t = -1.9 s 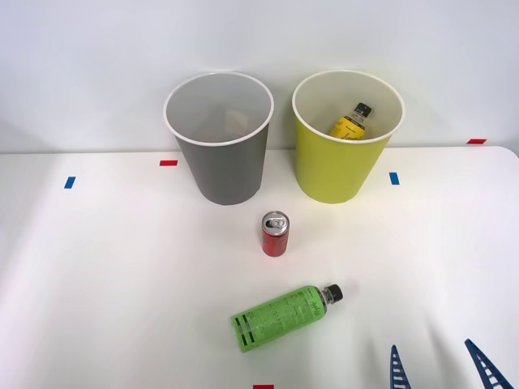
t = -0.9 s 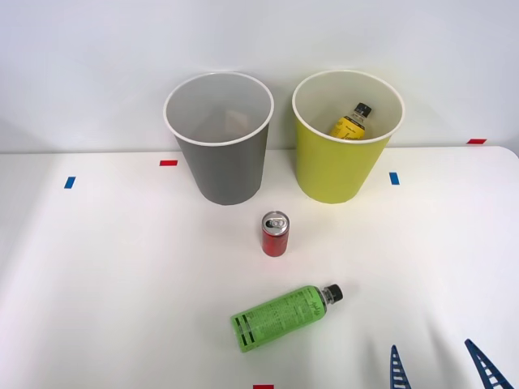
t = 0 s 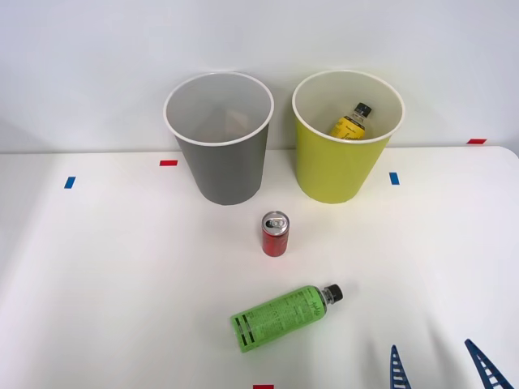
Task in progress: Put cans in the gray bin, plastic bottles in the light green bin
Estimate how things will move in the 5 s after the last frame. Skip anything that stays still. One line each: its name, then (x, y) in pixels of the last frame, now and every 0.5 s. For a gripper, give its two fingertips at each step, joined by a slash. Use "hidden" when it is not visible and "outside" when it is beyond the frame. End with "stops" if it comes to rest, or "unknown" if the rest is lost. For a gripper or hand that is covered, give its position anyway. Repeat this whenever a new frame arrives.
robot's right gripper: (398, 350)/(466, 345) (398, 350)/(466, 345) (398, 350)/(466, 345) (398, 350)/(466, 345) (391, 352)/(457, 346) (385, 332)/(447, 327) (363, 310)/(416, 317) (340, 274)/(379, 310) (324, 290)/(357, 340) (292, 286)/(322, 338) (290, 287)/(319, 338)

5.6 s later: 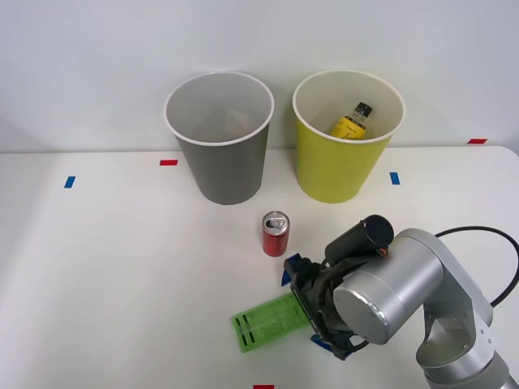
green-label plastic bottle: (284, 316) (287, 322) (302, 314) (333, 287) (349, 248) (359, 203) (360, 151) (357, 97) (352, 81) (347, 98) (342, 115)
robot's right gripper: (286, 286)/(314, 335) (296, 303)/(306, 320) (313, 293)/(318, 298) (342, 265)/(348, 268) (354, 215)/(360, 216) (360, 173)/(367, 172) (343, 134)/(351, 133) (353, 61)/(361, 59) (360, 6)/(368, 6) (365, 8)/(371, 8) (351, 12)/(386, 10)

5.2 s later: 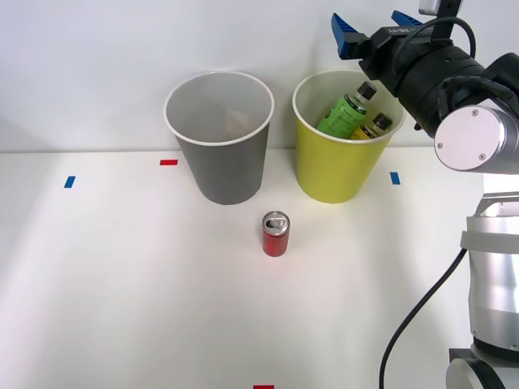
robot's right gripper: (340, 16)/(393, 14) (353, 73)/(409, 68) (378, 155)/(436, 150) (389, 230)/(448, 227) (400, 275)/(459, 274) (406, 289)/(466, 290) (405, 284)/(469, 287) (387, 285)/(447, 285) (377, 325)/(440, 314) (370, 349)/(433, 338) (367, 359)/(429, 348)

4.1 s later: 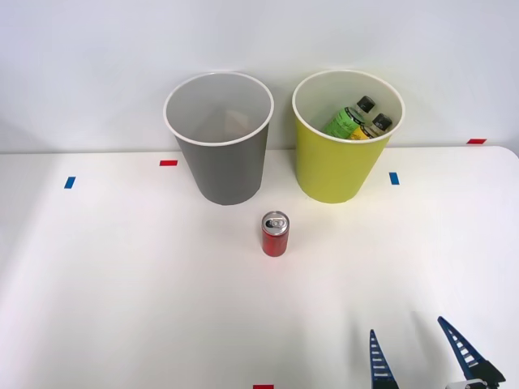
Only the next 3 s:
robot's right gripper: (376, 333)/(438, 322) (370, 353)/(432, 342) (367, 359)/(430, 348) stops

